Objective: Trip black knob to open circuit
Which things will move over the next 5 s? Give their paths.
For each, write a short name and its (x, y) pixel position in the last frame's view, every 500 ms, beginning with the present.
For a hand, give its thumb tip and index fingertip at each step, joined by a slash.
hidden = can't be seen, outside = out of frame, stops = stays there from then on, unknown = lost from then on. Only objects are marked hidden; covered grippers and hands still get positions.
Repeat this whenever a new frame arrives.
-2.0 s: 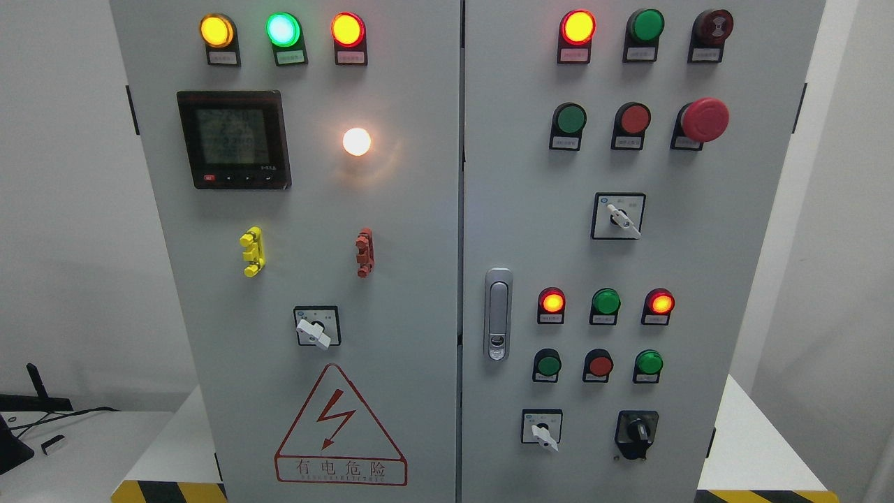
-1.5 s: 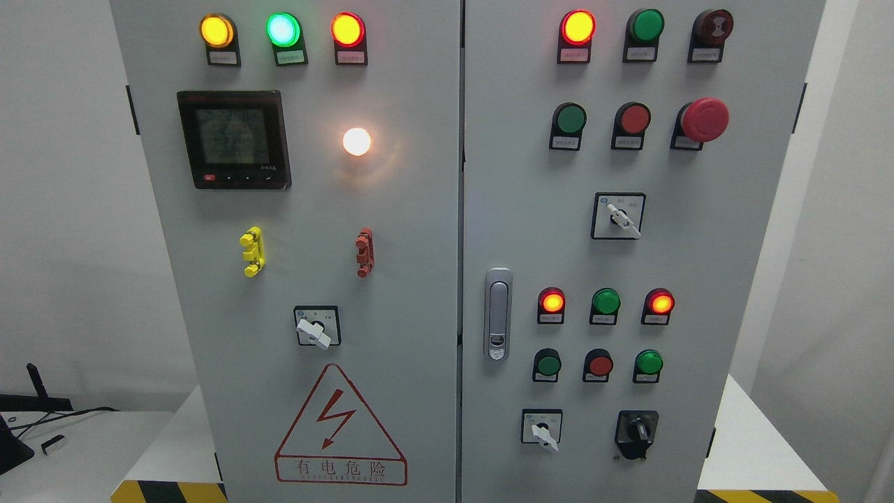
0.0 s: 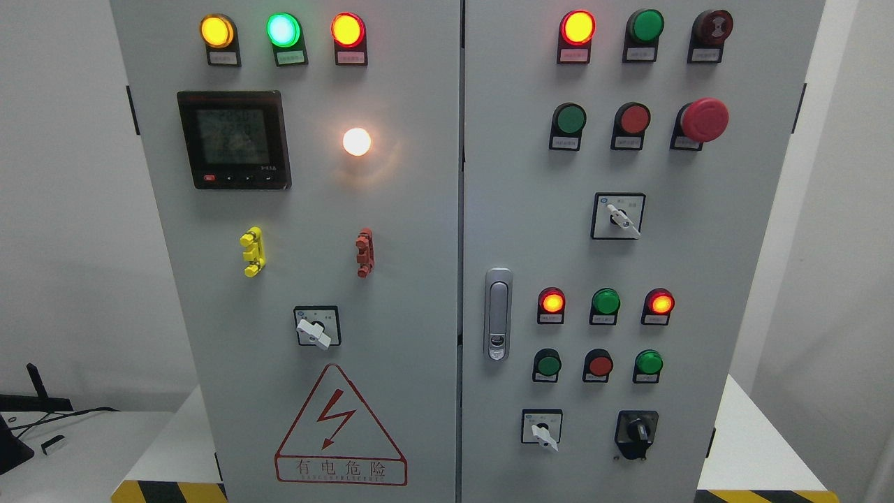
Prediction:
right robot hand: outside outside outside outside outside outside outside (696, 500)/(709, 486) (683, 491)/(695, 477) (669, 483)/(682, 469) (659, 474)/(671, 461)

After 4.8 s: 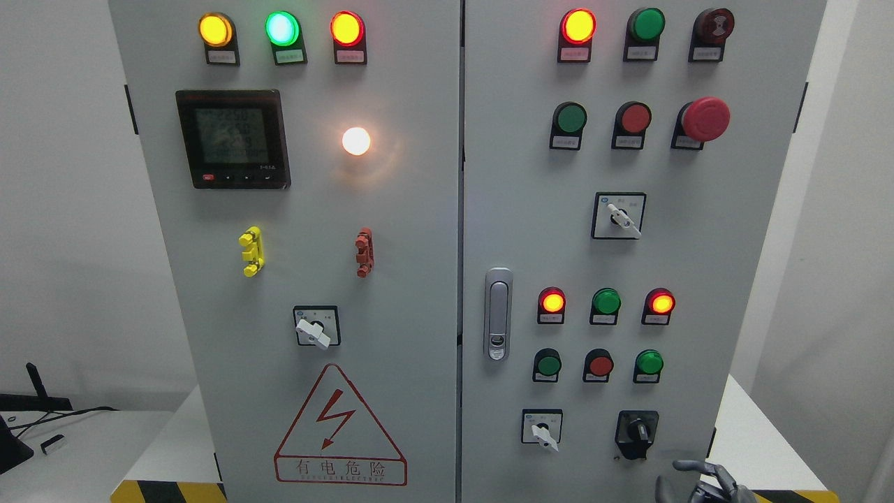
right robot hand: (661, 478)/(673, 464) (655, 468)/(668, 457) (651, 461)/(663, 451) (647, 458)/(657, 449) (643, 457)/(654, 449) (640, 456)/(650, 449) (638, 456)/(647, 449) (636, 456)/(646, 449) (636, 456)/(645, 448) (632, 454)/(643, 447) (626, 454)/(639, 446)

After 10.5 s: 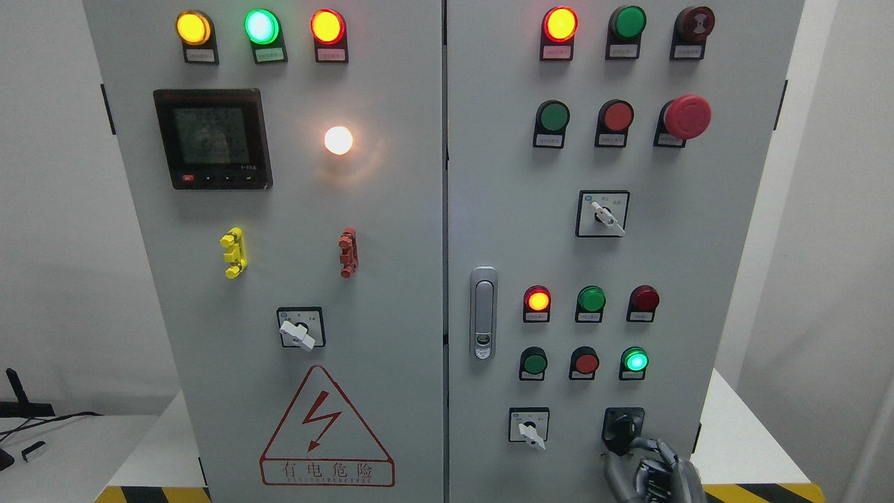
right robot hand: (609, 453)/(630, 444) (609, 453)/(630, 444) (609, 453)/(629, 444) (609, 453)/(629, 444) (609, 453)/(629, 444) (609, 453)/(629, 444) (610, 453)/(629, 444) (613, 451)/(631, 444) (619, 449)/(634, 443) (625, 447)/(637, 442) (631, 447)/(640, 442)

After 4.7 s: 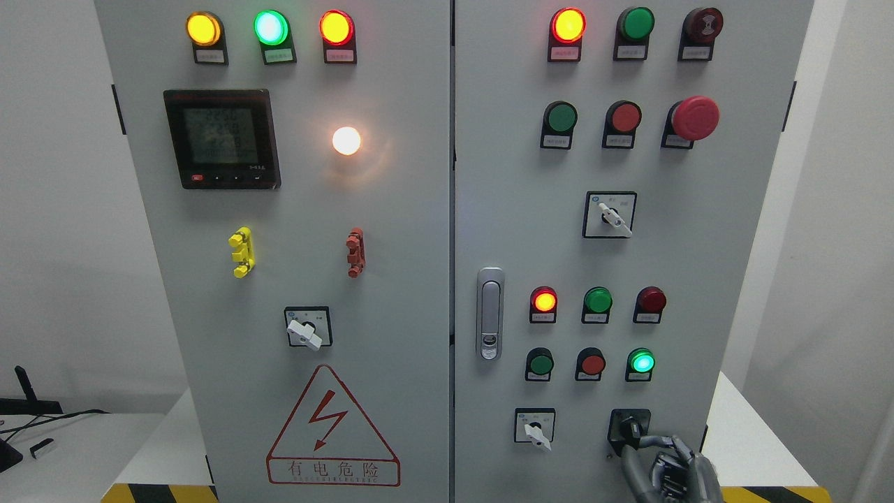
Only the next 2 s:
right robot hand: (627, 447)/(638, 442) (634, 447)/(641, 443) (634, 450)/(643, 444) (635, 460)/(647, 453) (636, 467)/(650, 458)

